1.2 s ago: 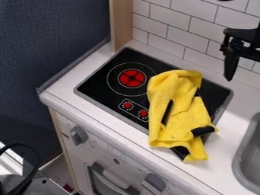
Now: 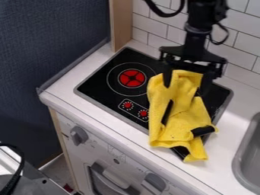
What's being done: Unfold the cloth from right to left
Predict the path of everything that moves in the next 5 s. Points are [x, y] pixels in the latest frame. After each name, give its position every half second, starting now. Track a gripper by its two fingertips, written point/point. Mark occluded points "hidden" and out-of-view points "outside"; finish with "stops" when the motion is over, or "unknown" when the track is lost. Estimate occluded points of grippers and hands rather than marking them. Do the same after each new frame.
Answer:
yellow cloth: [180, 114] [179, 114] [178, 115] [177, 115] [176, 115] [173, 114] [158, 109] [142, 104] [130, 101] [125, 101] [125, 101]
robot gripper: [167, 88]/[203, 95] [159, 96]/[193, 103] [151, 105]/[184, 111] [152, 105]/[176, 109] [152, 105]/[167, 108] [149, 103]/[157, 105] [131, 97]/[138, 96] [113, 92]/[118, 88] [95, 85]/[108, 79] [82, 77]/[111, 67] [108, 71]/[140, 65]

